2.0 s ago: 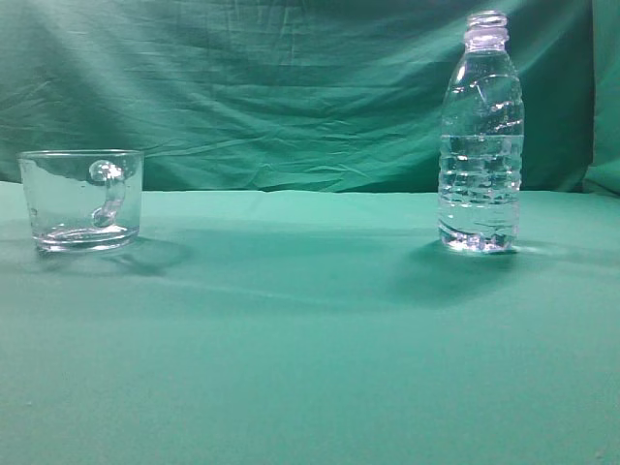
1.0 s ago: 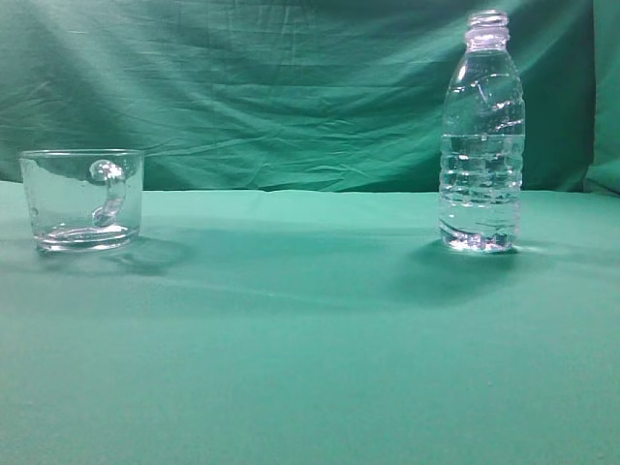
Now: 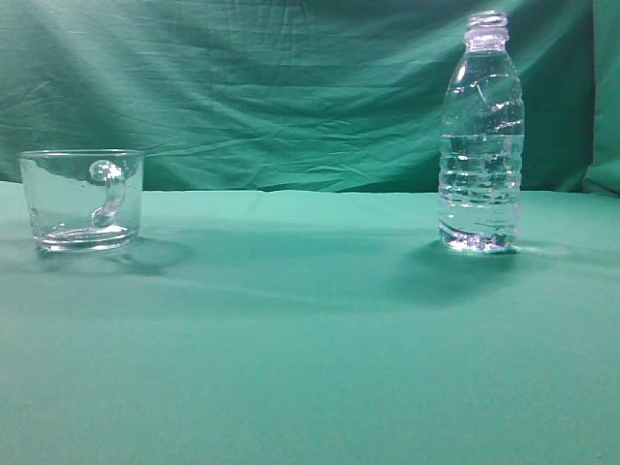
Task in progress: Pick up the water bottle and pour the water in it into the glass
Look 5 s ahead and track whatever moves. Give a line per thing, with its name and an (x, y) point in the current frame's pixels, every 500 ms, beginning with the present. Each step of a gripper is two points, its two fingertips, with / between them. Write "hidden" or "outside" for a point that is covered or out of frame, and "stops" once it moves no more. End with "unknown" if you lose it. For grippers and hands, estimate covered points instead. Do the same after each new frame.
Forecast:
clear plastic water bottle: (481, 139) (481, 139) (481, 139) (481, 139) (478, 139) (409, 100) (321, 50) (242, 25) (204, 102) (204, 110) (206, 106)
robot's right gripper: outside outside (475, 110)/(547, 123) (438, 161)/(490, 168) (443, 164)/(470, 167) (418, 107)/(443, 111) (342, 14)/(363, 14) (223, 51)/(244, 40) (201, 140)/(217, 122) (215, 140)/(223, 117) (213, 134)/(214, 108)

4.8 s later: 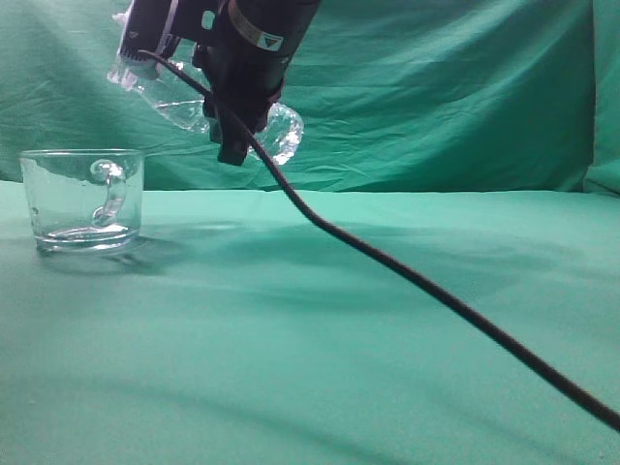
clear plastic water bottle: (208, 108) (204, 104) (211, 102) (214, 103) (224, 102) (224, 103) (233, 79) (292, 33) (389, 25) (422, 82) (454, 139)
robot's right gripper: (223, 135)/(226, 110) (220, 131)/(220, 104) (232, 126)/(228, 100) (234, 126)/(229, 99) (243, 123)/(236, 96) (247, 121)/(239, 95) (230, 148)/(232, 123) (262, 32)/(287, 26) (402, 50)/(424, 54) (426, 144)/(443, 145) (425, 165)/(442, 165)

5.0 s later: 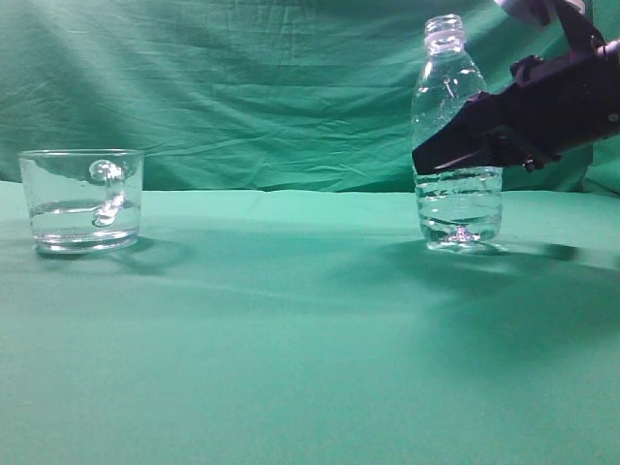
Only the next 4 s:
robot's right gripper: (425, 165)/(442, 165) (414, 159)/(447, 164) (413, 55)/(456, 73) outside outside stops

